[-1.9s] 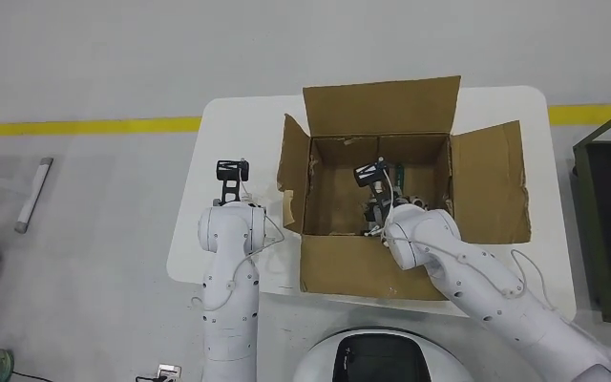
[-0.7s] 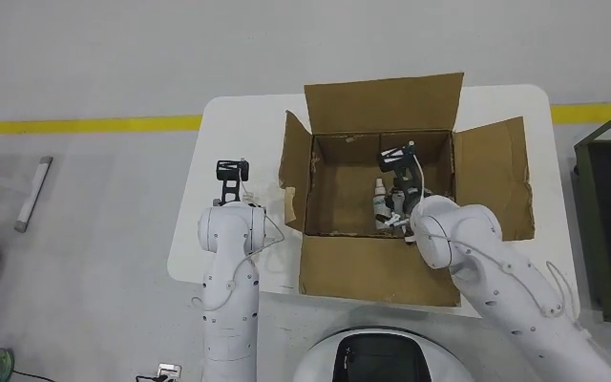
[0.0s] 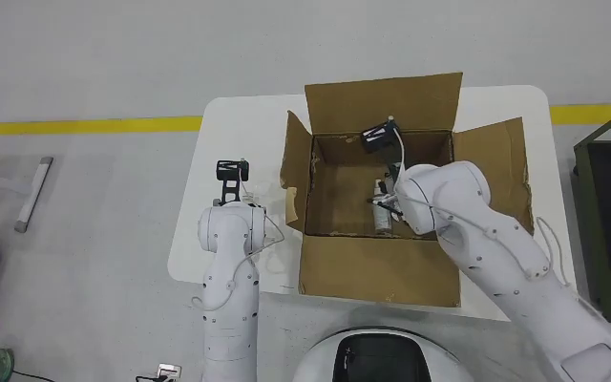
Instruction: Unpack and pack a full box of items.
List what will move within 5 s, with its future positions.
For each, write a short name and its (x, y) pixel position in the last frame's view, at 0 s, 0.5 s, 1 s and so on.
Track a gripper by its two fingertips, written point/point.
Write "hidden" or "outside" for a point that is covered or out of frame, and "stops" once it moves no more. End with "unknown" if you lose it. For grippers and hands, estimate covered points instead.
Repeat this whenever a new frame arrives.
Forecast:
small white spray bottle: (382, 206) (382, 206) hidden hidden hidden hidden hidden (498, 180) (560, 200) (599, 237) (554, 261)
robot's right gripper: (391, 178)/(391, 178) (387, 181)/(387, 181) (366, 199)/(395, 188) (364, 205)/(393, 195) (372, 203)/(386, 198) (377, 178)/(391, 173) (457, 159)/(477, 156) (456, 160)/(476, 156) outside (583, 231)/(605, 232) (540, 258)/(558, 257)

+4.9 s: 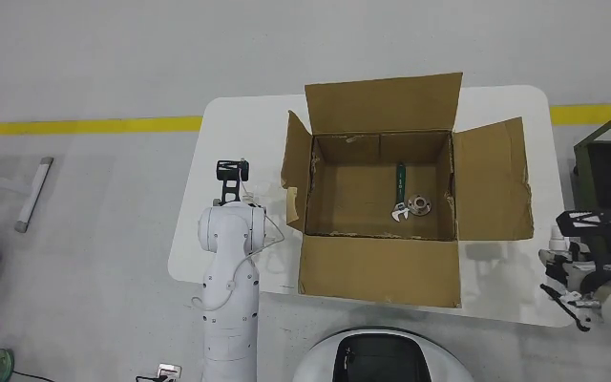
small white spray bottle: (559, 260) (537, 265) (515, 270) (505, 269) hidden hidden hidden hidden (507, 269) stops
robot's right gripper: (545, 254)/(564, 253) (523, 258)/(549, 257) (545, 223)/(598, 225) (568, 95)/outside (427, 178)/(427, 178) (423, 180)/(423, 179) (423, 180)/(423, 179) (423, 180)/(423, 179) (388, 187)/(443, 168) (375, 190)/(427, 170) (379, 191)/(423, 174)

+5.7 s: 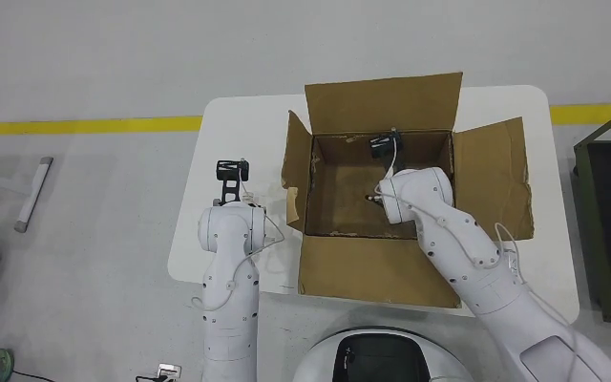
green-handled adjustable wrench: hidden hidden hidden hidden hidden (445, 150) (469, 148) (569, 122) (596, 241) (552, 276) (538, 272)
robot's right gripper: (381, 189)/(420, 179) (391, 189)/(416, 184) (391, 193)/(411, 188) (395, 191)/(397, 191) (380, 177)/(381, 176) (442, 147)/(444, 147) (466, 149)/(468, 148) (565, 123)/(567, 123) (594, 241)/(596, 241) (551, 277)/(553, 277) (527, 268)/(553, 268)

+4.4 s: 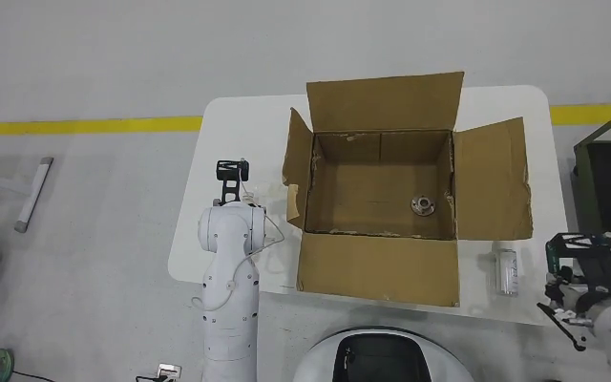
green-handled adjustable wrench: (555, 277) (539, 272) (534, 271) stops
robot's right gripper: (553, 277)/(555, 277) (535, 270)/(543, 270) (563, 202)/outside (496, 112)/(517, 105) (417, 194)/(417, 194) (414, 192)/(415, 192) (402, 189)/(412, 183) (398, 202)/(424, 186) (393, 213)/(431, 188) (394, 215)/(423, 198) (380, 212)/(415, 194)

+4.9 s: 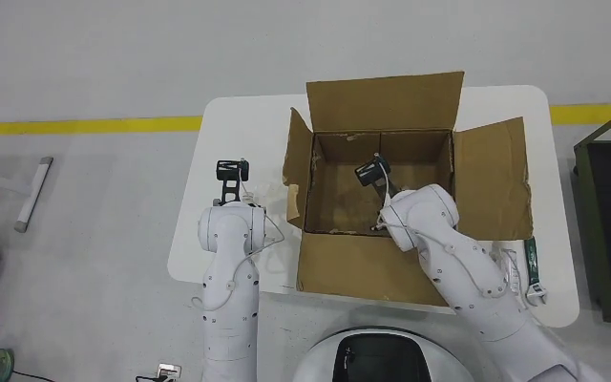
round metal flange: hidden hidden hidden hidden hidden (573, 184) (565, 229) (549, 225) (544, 226) stops
robot's right gripper: (380, 213)/(410, 197) (393, 206)/(419, 194) (394, 208)/(417, 197) (401, 200)/(406, 198) (468, 147)/(476, 145) (607, 185)/outside (566, 223)/(573, 224) (544, 218)/(560, 220) (561, 192)/(579, 194) (599, 177)/(600, 177) outside

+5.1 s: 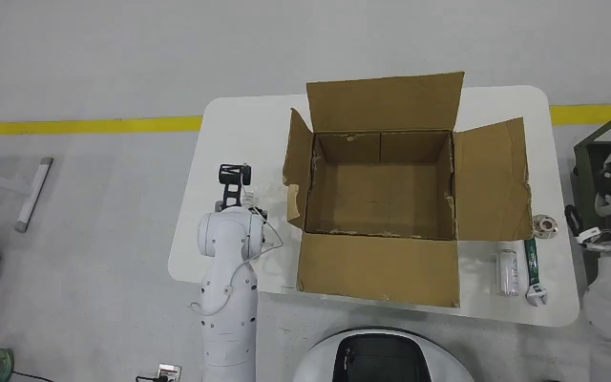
clear plastic bottle: (248, 215) (248, 215) (248, 216) (246, 215) (233, 191) (246, 149) (293, 138) (318, 145) (364, 172) (360, 182) (365, 187)
robot's left gripper: (213, 211)/(269, 215) (210, 227)/(262, 238) (217, 227)/(267, 236) (232, 229)/(257, 234) (214, 201)/(245, 201) (233, 140)/(270, 139) (273, 141)/(310, 143) (319, 142)/(358, 151) (348, 176)/(382, 180) (339, 189)/(369, 189) (326, 181)/(385, 183)
robot's right gripper: outside (608, 140)/(608, 140) (601, 142)/(601, 142) (603, 143)/(604, 143) (609, 145)/(609, 145) (587, 160)/(588, 160) (587, 160)/(588, 160) (587, 160)/(588, 160) (587, 160)/(588, 160) (587, 160)/(588, 160) (586, 171)/(587, 171)

